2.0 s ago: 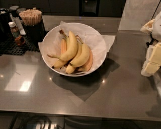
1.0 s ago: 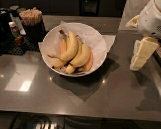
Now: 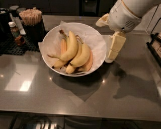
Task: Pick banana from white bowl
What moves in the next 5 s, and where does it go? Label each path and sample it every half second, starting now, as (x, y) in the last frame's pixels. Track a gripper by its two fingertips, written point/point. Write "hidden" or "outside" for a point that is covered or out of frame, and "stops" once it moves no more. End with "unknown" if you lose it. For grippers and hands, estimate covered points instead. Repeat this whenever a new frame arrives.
robot gripper: (108, 62)/(97, 24) (97, 57)/(85, 26) (89, 57)/(78, 29) (85, 58)/(73, 31) (85, 57)/(74, 30) (83, 55)/(74, 29) (82, 53)/(75, 27) (80, 51)/(75, 33) (80, 52)/(74, 36) (78, 51)/(71, 36) (76, 50)/(68, 36)

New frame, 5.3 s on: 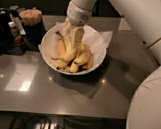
yellow banana: (70, 50) (70, 50) (70, 50) (70, 50) (70, 50) (70, 50) (70, 50) (70, 50) (70, 50) (70, 50) (71, 53)
robot gripper: (74, 49)/(66, 36) (72, 46)/(61, 31) (71, 47)/(57, 29) (69, 47)/(55, 29) (64, 44)/(55, 33) (61, 43)/(53, 35) (66, 49)/(56, 35) (74, 55)/(64, 37) (77, 56)/(67, 39) (77, 55)/(67, 41) (78, 61)/(65, 47)

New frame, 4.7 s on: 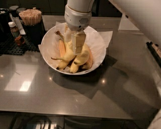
yellow banana: (70, 50) (71, 53) (71, 52) (70, 49) (68, 46) stops
robot gripper: (77, 54)/(67, 41) (77, 60)/(65, 47) (75, 57)/(66, 48) (72, 53)/(65, 47) (69, 51)/(64, 46) (71, 52)/(63, 42) (78, 56)/(58, 31) (77, 55)/(60, 33) (74, 49)/(59, 29) (70, 40)/(55, 22) (69, 39)/(53, 22)

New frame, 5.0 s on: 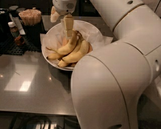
yellow banana: (68, 46) (68, 46) (68, 46) (68, 46) (69, 47) (69, 47) (71, 47) (74, 46) (75, 45) (72, 46) (60, 47)
robot gripper: (69, 39)/(53, 22) (69, 45)/(53, 29) (69, 50)/(52, 33) (70, 54)/(54, 38) (71, 58)/(58, 43) (72, 59)/(62, 46) (72, 58)/(65, 46) (74, 56)/(67, 46) (74, 56)/(68, 46) (70, 56)/(65, 46) (59, 58)/(54, 47)

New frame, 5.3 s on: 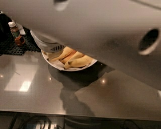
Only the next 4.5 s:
yellow banana: (52, 49) hidden hidden (90, 45) (98, 48) (111, 54) (114, 56) (104, 60) (89, 67) (75, 74)
robot gripper: (52, 59)/(47, 48) (52, 57)/(47, 47) (69, 56)/(66, 42) (84, 54)/(84, 37) (90, 55)/(92, 40) (98, 59)/(106, 46) (101, 59)/(109, 49) (91, 64)/(97, 53) (78, 74)/(82, 61) (66, 83)/(67, 69)

